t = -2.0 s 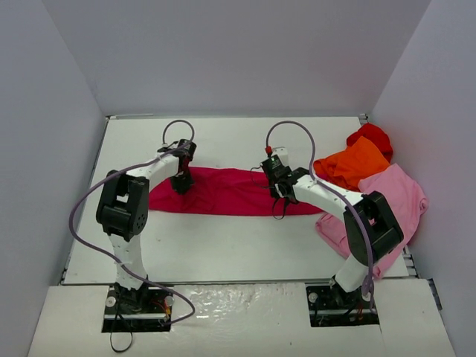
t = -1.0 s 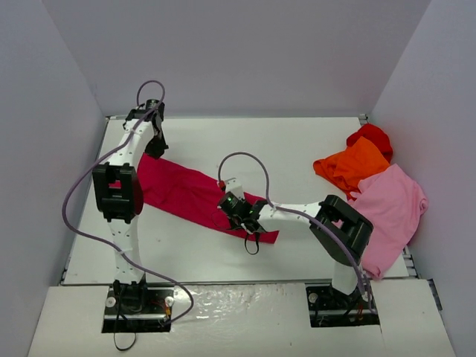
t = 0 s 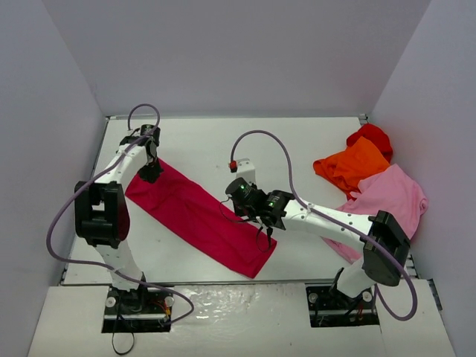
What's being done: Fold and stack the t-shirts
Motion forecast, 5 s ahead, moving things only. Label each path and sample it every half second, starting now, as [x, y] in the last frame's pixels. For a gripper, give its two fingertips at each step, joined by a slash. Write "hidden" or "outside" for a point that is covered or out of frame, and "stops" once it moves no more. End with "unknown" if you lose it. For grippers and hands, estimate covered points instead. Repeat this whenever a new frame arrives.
crimson t-shirt: [198, 218] [201, 207] [204, 196] [211, 202] [220, 210] [225, 206] [227, 194] [228, 189] stops
left gripper: [151, 182]/[153, 182] [166, 168]/[168, 167] [180, 153]/[183, 152] [183, 158]/[186, 157] [185, 167]/[187, 165] [188, 181]/[190, 178] [193, 196]/[194, 194] [199, 216]/[201, 213] [205, 235]/[207, 232] [208, 242]/[210, 240] [210, 236]/[211, 233]
right gripper: [240, 217]/[242, 219] [241, 222]/[244, 223] [242, 226]/[245, 228] [236, 202]/[239, 203] [227, 170]/[233, 171] [225, 153]/[232, 154] [226, 146]/[236, 146] [243, 170]/[258, 173] [261, 216]/[278, 225] [252, 247]/[265, 258] [246, 258]/[258, 267]

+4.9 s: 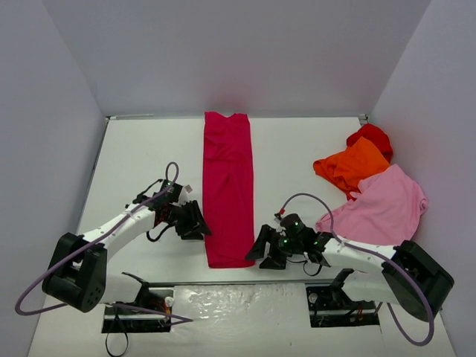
crimson t-shirt: [228, 190] [228, 190] [229, 190] [230, 191] [231, 192] [230, 188] [226, 173] [225, 170] [222, 174] [221, 171] [220, 170]
left gripper: [210, 236]/[211, 234] [211, 235]/[212, 232] [212, 234]/[213, 231] [221, 200]/[223, 199] [236, 158]/[238, 156] [238, 168]/[239, 166] [233, 172]/[235, 169] [226, 167]/[227, 165] [215, 166]/[217, 164] [193, 148]/[195, 144] [190, 166]/[192, 162]
right gripper: [245, 258]/[260, 267] [246, 260]/[254, 265] [247, 260]/[249, 263] [248, 259]/[249, 261] [247, 259]/[249, 261] [244, 247]/[246, 249] [234, 188]/[235, 191] [232, 161]/[234, 163] [224, 160]/[226, 162] [222, 158]/[224, 160] [220, 155]/[227, 160]

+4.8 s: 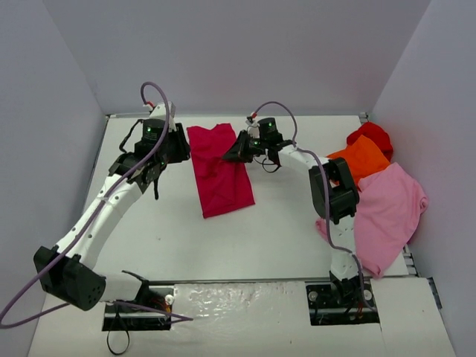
left gripper: [188, 152]/[190, 149] [193, 181]/[195, 178] [189, 186]/[191, 183] [185, 188]/[187, 185] [181, 189]/[183, 186] stops
right gripper: [221, 158]/[222, 161] [218, 151]/[231, 160] [200, 173]/[214, 171] [203, 184]/[215, 181] [207, 194]/[218, 191] [206, 198]/[217, 194] [206, 200]/[216, 197] [206, 201]/[215, 198] [206, 200]/[212, 198] [206, 198]/[211, 197] [206, 197]/[209, 196]

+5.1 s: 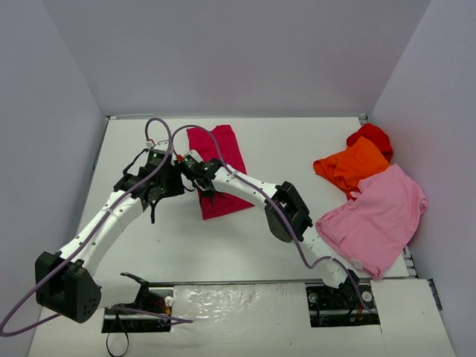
crimson t-shirt: [220, 172] [220, 172] [219, 171] [218, 170] [218, 170] [218, 170] [218, 170] [218, 170] [219, 172] [222, 184] [228, 203]
left gripper: [183, 191]/[184, 188] [184, 193]/[186, 190] [187, 196]/[189, 193] [189, 196]/[191, 193] [190, 196]/[192, 193] [191, 195]/[193, 192] [192, 196]/[194, 193] [194, 198]/[195, 195] [195, 199]/[196, 196] [196, 197]/[197, 194] [199, 193]/[201, 190]
right gripper: [206, 196]/[209, 196] [204, 186]/[207, 186] [197, 168]/[202, 168] [195, 162]/[205, 162] [213, 179]/[228, 182] [232, 196]/[251, 202] [242, 205]/[263, 212] [232, 193]/[249, 202] [242, 204]/[245, 206] [239, 224]/[241, 225] [242, 229]/[244, 231]

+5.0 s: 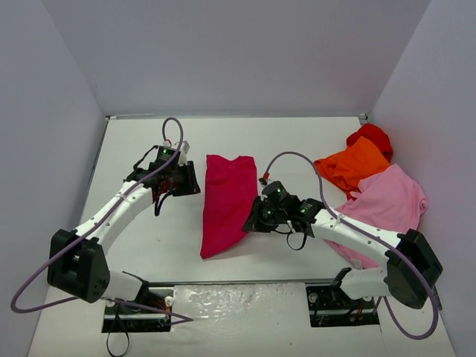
crimson t-shirt: [228, 204] [228, 204] [229, 201] [230, 195] [225, 194] [219, 193] [216, 193] [216, 193] [216, 193] [213, 194] [205, 194]
left gripper: [199, 193]/[201, 190] [226, 181]/[228, 178] [236, 187]/[238, 184] [231, 185]/[233, 183] [210, 182]/[212, 179] [187, 177]/[188, 174] [173, 190]/[175, 187] [179, 197]/[181, 194] [187, 198]/[189, 195] [193, 202]/[194, 200] [193, 202]/[194, 199]
right gripper: [242, 229]/[244, 231] [244, 231]/[246, 233] [246, 214]/[248, 216] [248, 180]/[250, 182] [240, 170]/[242, 172] [229, 163]/[232, 165] [224, 161]/[226, 162] [224, 163]/[226, 164] [218, 162]/[220, 164] [202, 164]/[204, 166] [172, 177]/[176, 178]

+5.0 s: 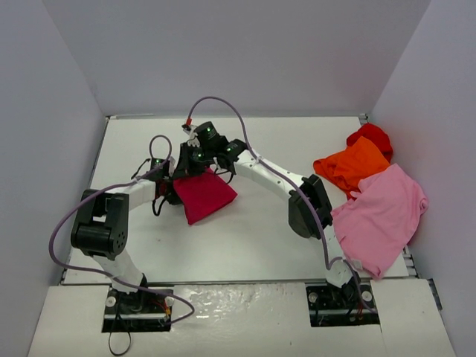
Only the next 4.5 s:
crimson t-shirt: [205, 194] [209, 194] [211, 190] [209, 188] [208, 188] [208, 188] [206, 189] [196, 194] [193, 196] [198, 197]
left gripper: [193, 202]/[194, 199] [193, 201]/[194, 199] [193, 201]/[195, 199] [193, 201]/[195, 199] [193, 200]/[195, 198] [193, 200]/[195, 198] [189, 198]/[191, 196] [173, 188]/[174, 186] [169, 196]/[170, 193] [171, 214]/[173, 212]
right gripper: [172, 177]/[174, 178] [180, 180]/[197, 177] [200, 178]/[216, 175] [188, 201]/[202, 198] [186, 201]/[199, 199] [187, 199]/[195, 198] [186, 195]/[190, 195] [185, 194]/[189, 194] [188, 194]/[192, 194] [201, 186]/[204, 186]

